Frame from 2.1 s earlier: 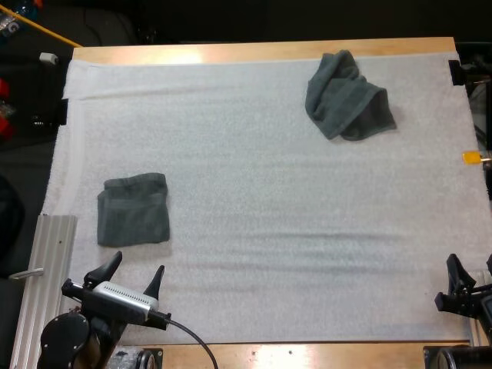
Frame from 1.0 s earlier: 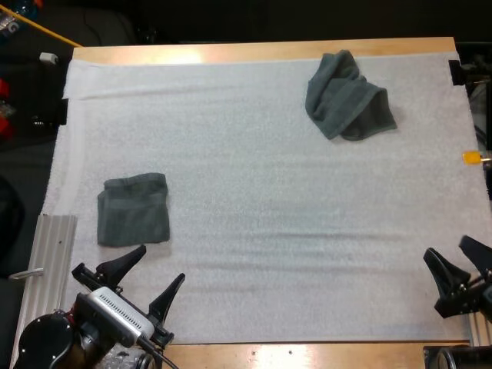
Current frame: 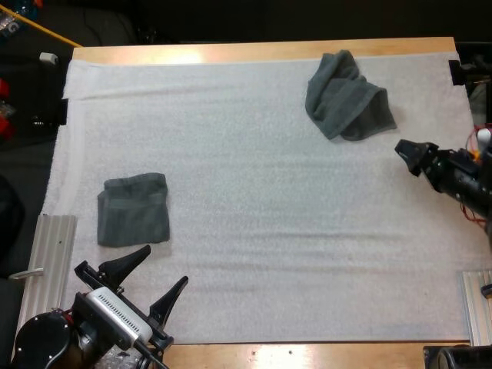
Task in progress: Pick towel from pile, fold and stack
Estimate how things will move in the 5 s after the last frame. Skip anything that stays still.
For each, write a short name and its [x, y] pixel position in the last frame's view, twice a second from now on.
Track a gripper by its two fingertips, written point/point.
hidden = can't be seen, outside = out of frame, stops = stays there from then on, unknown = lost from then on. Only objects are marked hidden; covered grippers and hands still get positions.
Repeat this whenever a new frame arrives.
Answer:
dark gray towel: [347, 101] [347, 101] [347, 101] [346, 101] [344, 101] [320, 92] [294, 135] [281, 211] [281, 233] [280, 242] [280, 241]
robot's left gripper: [149, 256]/[182, 282] [149, 256]/[182, 282] [151, 261]/[183, 287] [153, 267]/[184, 292] stops
robot's right gripper: [400, 148]/[427, 150] [366, 127]/[395, 132] [356, 103]/[384, 110] [344, 97]/[370, 104] [346, 106]/[347, 106] [324, 79]/[325, 78] [295, 121]/[296, 120] [293, 200]/[294, 199] [295, 225]/[296, 224] [305, 189]/[330, 170] [327, 178]/[356, 159]

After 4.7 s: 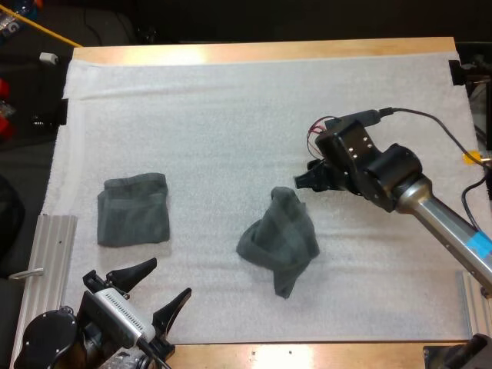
dark gray towel: [280, 241] [280, 241] [280, 241] [280, 241] [279, 241] [279, 241] [278, 241] [278, 241] [275, 231] [299, 206] [320, 195]
robot's left gripper: [155, 269]/[185, 294] [157, 276]/[186, 300] [159, 299]/[187, 318] [159, 300]/[188, 319] [162, 302]/[189, 322] stops
robot's right gripper: [317, 171]/[346, 154] [334, 190]/[364, 171] [326, 224]/[355, 208] [311, 248]/[338, 239] [308, 249]/[325, 247] [305, 239]/[306, 238] [310, 240]/[310, 240] [300, 246]/[328, 246] [294, 232]/[299, 233] [318, 168]/[322, 166] [336, 194]/[340, 191]

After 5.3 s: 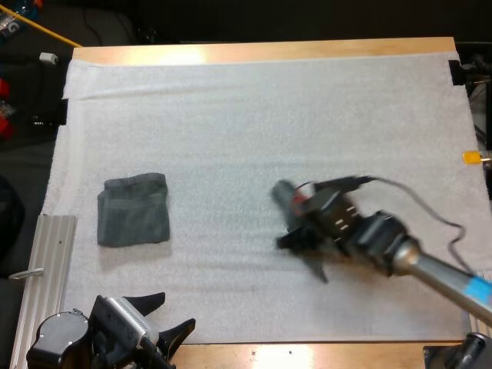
dark gray towel: [307, 228] [280, 239] [280, 241] [280, 241] [280, 241] [283, 241] [288, 241] [291, 235] [296, 233] [302, 225] [308, 211]
robot's right gripper: [298, 228]/[306, 223] [237, 253]/[263, 230] [288, 277]/[311, 254] [305, 293]/[326, 272] [304, 287]/[317, 276] [314, 281]/[315, 280] [326, 282]/[327, 281] [318, 219]/[319, 219] [297, 194]/[298, 193] [292, 161]/[293, 161] [308, 131]/[309, 131]

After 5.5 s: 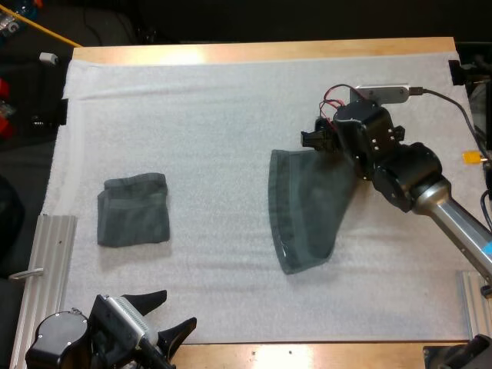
dark gray towel: [314, 197] [315, 195] [315, 194] [315, 194] [315, 194] [315, 204] [316, 217] [316, 230] stops
robot's left gripper: [165, 301]/[192, 323] [155, 296]/[185, 314] [151, 294]/[181, 311] [151, 294]/[181, 311] [151, 294]/[181, 311] [151, 294]/[181, 311] [150, 293]/[181, 310] [152, 276]/[183, 294] [183, 240]/[212, 252] [217, 224]/[241, 228] [239, 198]/[263, 205]
robot's right gripper: [323, 122]/[362, 109] [309, 185]/[336, 163] [293, 264]/[312, 239] [276, 281]/[293, 260] [280, 271]/[294, 257] [289, 263]/[290, 262] [306, 290]/[306, 289] [308, 316]/[309, 315] [323, 318]/[325, 317] [328, 316]/[329, 315] [329, 315]/[330, 314]

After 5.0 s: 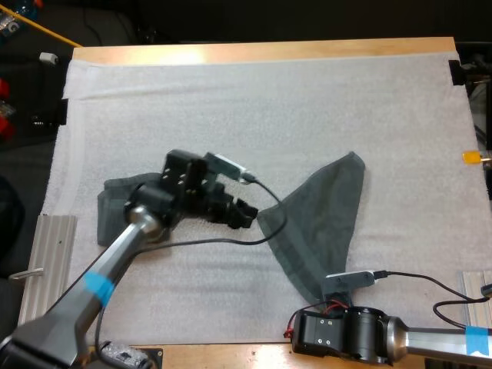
dark gray towel: [317, 231] [317, 231] [316, 229] [314, 226] [312, 223] [303, 229] [283, 250] [268, 268] [264, 264] [266, 238] [266, 229]
robot's left gripper: [239, 198]/[263, 205] [258, 199]/[282, 208] [261, 210]/[284, 219] [265, 214]/[274, 218] [269, 207]/[270, 207] [248, 184]/[248, 185] [210, 204]/[211, 204] [182, 247]/[183, 247] [197, 230]/[198, 230] [211, 164]/[212, 164] [220, 156]/[221, 156]
robot's right gripper: [329, 315]/[330, 314] [329, 314]/[330, 314] [330, 314]/[331, 313] [330, 313]/[332, 313] [331, 310]/[332, 310] [355, 282]/[357, 282] [356, 255]/[357, 254] [347, 255]/[348, 253] [328, 241]/[329, 240] [328, 181]/[329, 181] [335, 177]/[337, 177]

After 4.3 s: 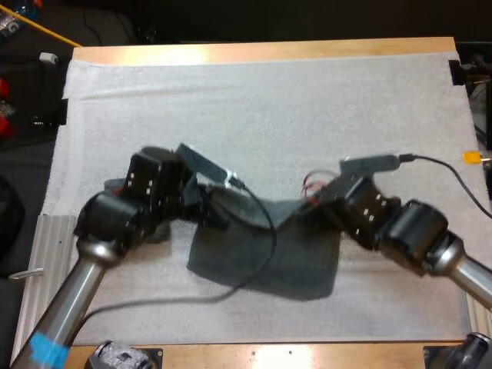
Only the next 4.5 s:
dark gray towel: [266, 244] [266, 229] [267, 229] [268, 231] [268, 231] [268, 231] [268, 231] [268, 231] [268, 228] [268, 219]
robot's left gripper: [212, 185]/[213, 185] [215, 154]/[216, 154] [221, 155]/[225, 155] [208, 148]/[230, 151] [184, 174]/[209, 178] [161, 210]/[188, 217] [157, 217]/[184, 223] [156, 224]/[183, 229] [156, 231]/[183, 236] [158, 231]/[185, 237]
robot's right gripper: [330, 193]/[332, 192] [331, 177]/[332, 177] [341, 169]/[351, 168] [355, 171]/[383, 168] [332, 199]/[347, 191] [299, 200]/[299, 200] [280, 205]/[280, 205] [274, 212]/[274, 212] [267, 198]/[267, 198] [273, 151]/[273, 151]

